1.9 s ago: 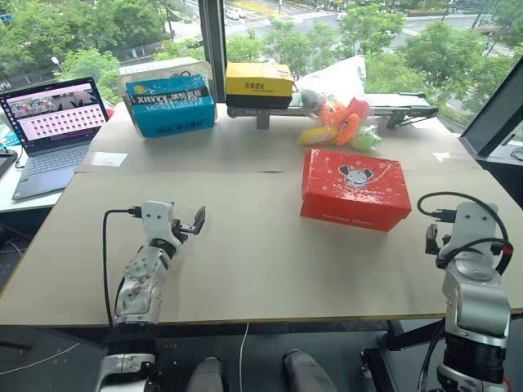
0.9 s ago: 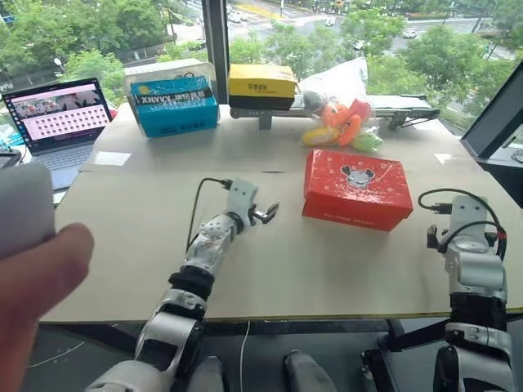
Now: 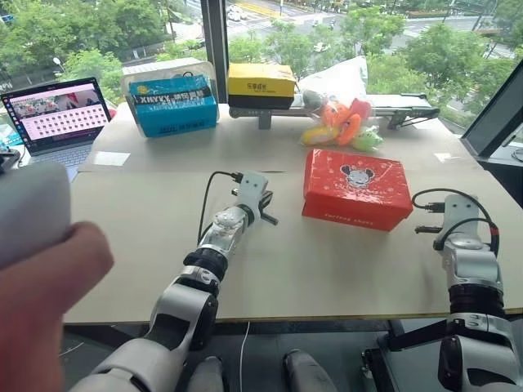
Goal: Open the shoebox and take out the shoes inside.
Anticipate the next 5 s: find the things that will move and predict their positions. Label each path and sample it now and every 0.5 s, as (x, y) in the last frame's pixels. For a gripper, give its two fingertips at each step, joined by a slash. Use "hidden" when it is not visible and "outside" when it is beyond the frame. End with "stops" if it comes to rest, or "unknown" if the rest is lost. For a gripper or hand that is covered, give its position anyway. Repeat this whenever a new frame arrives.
red shoebox: (355, 189) (350, 187) (327, 189) (295, 198) (272, 210) (277, 209) stops
left gripper: (270, 191)/(272, 193) (292, 196)/(294, 198) (275, 195)/(278, 198) (243, 204)/(245, 207) (218, 218)/(220, 222) (225, 225)/(227, 229) (224, 226)/(227, 230) (217, 227)/(219, 229) (208, 227)/(209, 229) (187, 225)/(188, 228) (177, 228)/(178, 231)
right gripper: (452, 209)/(456, 209) (410, 202)/(414, 201) (377, 207)/(380, 205) (344, 222)/(347, 219) (319, 238)/(322, 235) (327, 233)/(330, 230) (329, 234)/(331, 231) (332, 236)/(335, 233) (337, 237)/(339, 235) (328, 247)/(330, 244) (296, 254)/(298, 251)

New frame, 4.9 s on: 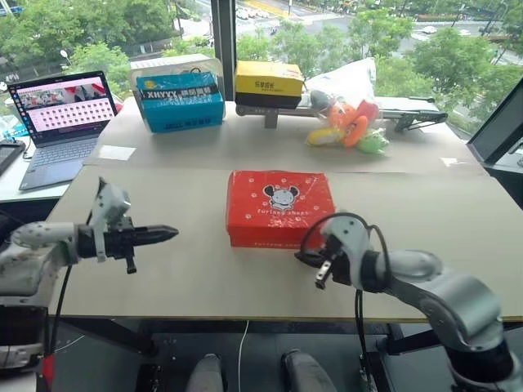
red shoebox: (280, 210) (280, 210) (281, 207) (281, 198) (278, 173) (280, 194) stops
left gripper: (177, 230)/(178, 233) (178, 222)/(178, 225) (181, 222)/(182, 225) (184, 222)/(185, 224) (188, 224)/(188, 226) (189, 225)/(189, 228) (194, 228)/(194, 230) (199, 230)/(199, 233) (204, 233)/(204, 235) stops
right gripper: (295, 256)/(297, 253) (291, 248)/(294, 245) (286, 229)/(288, 226) (284, 178)/(286, 175) (288, 144)/(290, 142) (284, 152)/(287, 150) (282, 177)/(285, 167) (282, 203)/(284, 185) (282, 227)/(283, 201) (273, 212)/(278, 189) (269, 210)/(276, 191)

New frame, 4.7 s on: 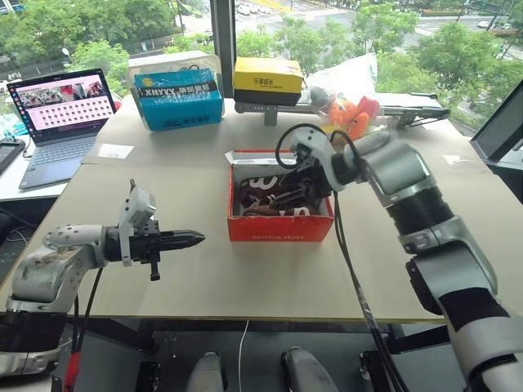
brown shoe: (279, 215) (279, 216) (279, 217) (280, 222) (282, 218) (282, 216) (281, 215) (281, 215) (280, 215) (280, 213) (277, 204)
left gripper: (204, 236)/(205, 238) (204, 235)/(204, 238) (203, 235)/(203, 237) (204, 231)/(205, 234) (204, 228)/(204, 231) (205, 227)/(206, 230) (208, 228)/(208, 230) stops
right gripper: (269, 207)/(276, 185) (269, 212)/(276, 194) (269, 218)/(275, 202) (271, 226)/(278, 211) (274, 224)/(279, 213) (280, 217)/(283, 208) (287, 207)/(290, 200) (293, 207)/(298, 195) (292, 222)/(295, 202) (292, 221)/(295, 205) (291, 212)/(293, 201)

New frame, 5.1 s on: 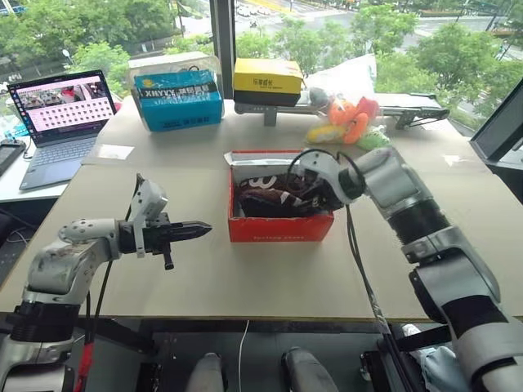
red shoebox: (278, 197) (282, 196) (283, 196) (275, 196) (275, 196) (279, 196) (279, 197) (275, 198) (271, 203) stops
brown shoe: (276, 202) (269, 153) (384, 126) (410, 193) (409, 197) (413, 197) (412, 197) (408, 197) (403, 199) stops
brown shoe: (272, 191) (275, 192) (276, 192) (268, 191) (268, 191) (272, 192) (272, 193) (269, 195) (265, 199) (263, 203) (263, 207)
right gripper: (291, 211)/(293, 200) (289, 167)/(290, 159) (383, 140)/(386, 135) (404, 198)/(410, 195) (390, 212)/(417, 201) (297, 198)/(310, 176) (284, 205)/(291, 181) (277, 203)/(284, 181) (273, 206)/(279, 185) (270, 210)/(275, 194) (270, 212)/(272, 199)

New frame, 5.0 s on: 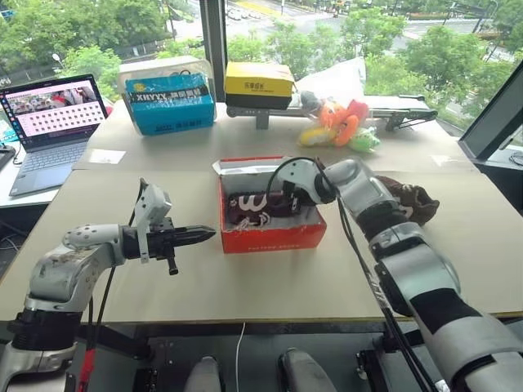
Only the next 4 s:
brown shoe: (403, 199) (407, 199) (407, 199) (418, 203) (415, 200) (417, 202) (417, 202) (414, 198) (425, 202)
brown shoe: (263, 207) (257, 194) (248, 156) (337, 114) (378, 194) (385, 195) (395, 196) (369, 194) (377, 197)
left gripper: (216, 230)/(216, 233) (218, 229)/(218, 231) (219, 229)/(219, 232) (220, 231)/(221, 234) (221, 233)/(221, 235) (221, 232)/(221, 234) (221, 231)/(222, 234) (209, 220)/(210, 223) (161, 207)/(163, 209)
right gripper: (270, 212)/(272, 199) (267, 198)/(269, 189) (272, 165)/(273, 158) (354, 132)/(355, 125) (391, 205)/(392, 198) (391, 215)/(396, 200) (406, 210)/(411, 191) (387, 195)/(387, 186) (352, 246)/(382, 237)

